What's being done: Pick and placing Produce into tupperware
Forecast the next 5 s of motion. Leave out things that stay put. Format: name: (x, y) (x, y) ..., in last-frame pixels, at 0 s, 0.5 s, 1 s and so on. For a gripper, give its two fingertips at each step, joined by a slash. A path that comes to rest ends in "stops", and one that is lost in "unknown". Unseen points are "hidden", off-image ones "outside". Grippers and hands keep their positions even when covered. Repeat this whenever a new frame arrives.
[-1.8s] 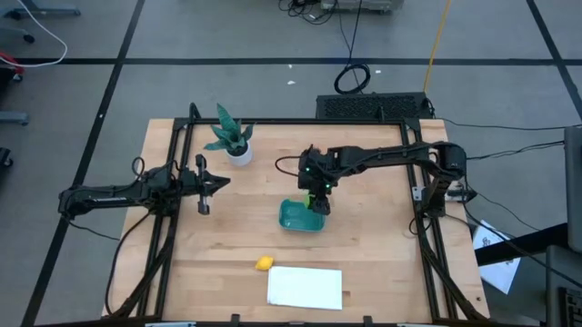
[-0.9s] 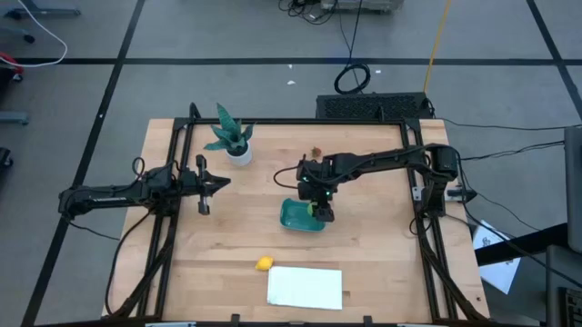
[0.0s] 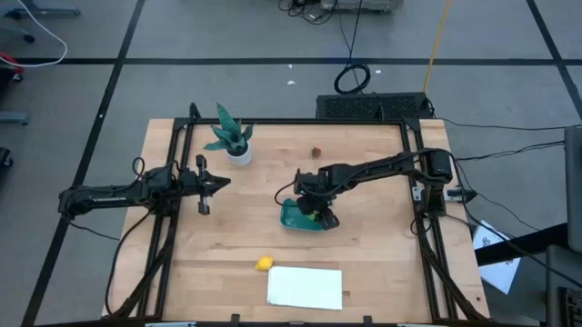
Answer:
robot's right gripper: (313, 218)/(309, 209) (314, 219)/(309, 210) (318, 220)/(313, 211) (319, 221)/(314, 213) (321, 221)/(316, 213) (322, 220)/(316, 210) (319, 219)/(314, 209) (318, 220)/(312, 207) (315, 217)/(308, 204) (316, 215)/(309, 202) (315, 210)/(308, 196)

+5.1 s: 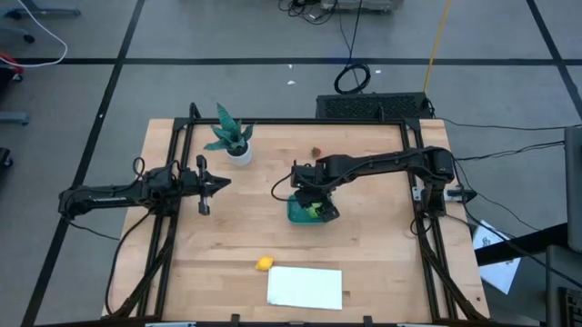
robot's right gripper: (315, 210)/(308, 196) (313, 207)/(309, 199) (315, 202)/(315, 202) (320, 194)/(320, 194) (313, 168)/(313, 168) (329, 150)/(329, 150) (358, 143)/(358, 143) (358, 163)/(358, 163) (366, 165)/(366, 165) (362, 169)/(362, 169) (361, 168)/(361, 168)

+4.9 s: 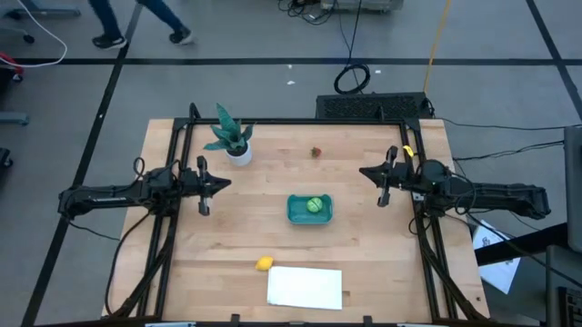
robot's left gripper: (231, 181)/(231, 183) (231, 180)/(231, 181) (231, 186)/(231, 188) (227, 185)/(227, 186) (230, 183)/(230, 185) (247, 190)/(247, 192) (257, 209)/(256, 211) (262, 230)/(262, 232) (262, 231)/(262, 232) (267, 237)/(267, 239) (266, 248)/(266, 250)

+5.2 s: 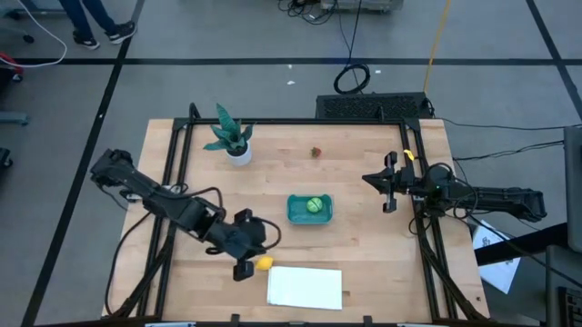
robot's left gripper: (266, 250)/(266, 252) (259, 243)/(260, 244) (257, 248)/(258, 250) (256, 252)/(256, 254) (259, 254)/(260, 267) (254, 247)/(257, 266) (249, 248)/(254, 266) (257, 238)/(262, 256) (263, 241)/(266, 260) (263, 245)/(267, 263) (259, 251)/(265, 268)

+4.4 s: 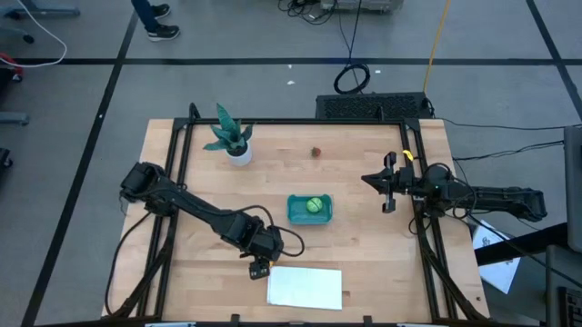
robot's left gripper: (263, 244)/(265, 263) (259, 251)/(266, 269) (261, 249)/(268, 267) (265, 250)/(270, 268) (262, 249)/(267, 267) (264, 250)/(267, 262) (264, 252)/(266, 261) (265, 253)/(267, 260) (264, 247)/(268, 266) (260, 251)/(265, 272) (257, 258)/(261, 278)

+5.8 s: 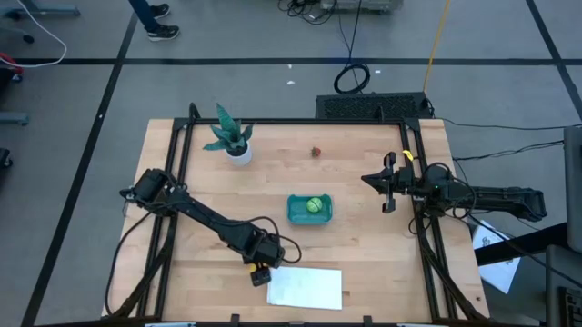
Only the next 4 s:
yellow lemon: (256, 266) (256, 266) (256, 266) (256, 265) (256, 260) hidden hidden hidden (256, 202)
robot's left gripper: (257, 254)/(263, 273) (253, 253)/(262, 271) (254, 257)/(259, 269) (255, 257)/(259, 269) (257, 253)/(260, 265) (262, 246)/(264, 258) (261, 237)/(264, 249) (260, 226)/(262, 238) (258, 201)/(260, 213)

